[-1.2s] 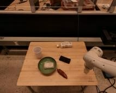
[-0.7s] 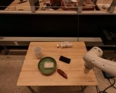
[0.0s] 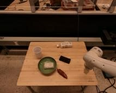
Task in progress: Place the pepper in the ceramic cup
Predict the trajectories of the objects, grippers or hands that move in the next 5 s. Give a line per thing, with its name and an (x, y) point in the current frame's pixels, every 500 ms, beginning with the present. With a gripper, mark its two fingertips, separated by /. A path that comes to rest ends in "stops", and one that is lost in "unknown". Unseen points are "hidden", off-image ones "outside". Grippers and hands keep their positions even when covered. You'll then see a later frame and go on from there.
robot's right gripper: (85, 71)/(90, 62) (85, 71)/(90, 62) (84, 71)/(89, 62) (73, 72)/(76, 63) (71, 77)/(73, 67) (66, 78)/(68, 68) (61, 79)/(64, 69) (58, 77)/(61, 68) (59, 74)/(62, 65) (60, 74)/(63, 65) (61, 75)/(63, 67)

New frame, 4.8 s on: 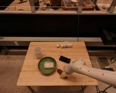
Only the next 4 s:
dark red pepper: (62, 73) (62, 73) (59, 67) (54, 60) (48, 55) (42, 51) (40, 49) (39, 49) (38, 50)
green bowl: (47, 66) (47, 66) (46, 66) (45, 65) stops
white rectangular sponge: (49, 65) (49, 65) (48, 65) (47, 65) stops
robot's right gripper: (60, 75)/(63, 66) (61, 74)/(62, 69) (61, 70)/(62, 67) (56, 59)/(58, 56) (48, 55)/(49, 52) (41, 51)/(43, 48) (39, 48)/(41, 46) (36, 48)/(41, 41) (37, 48)/(43, 40)

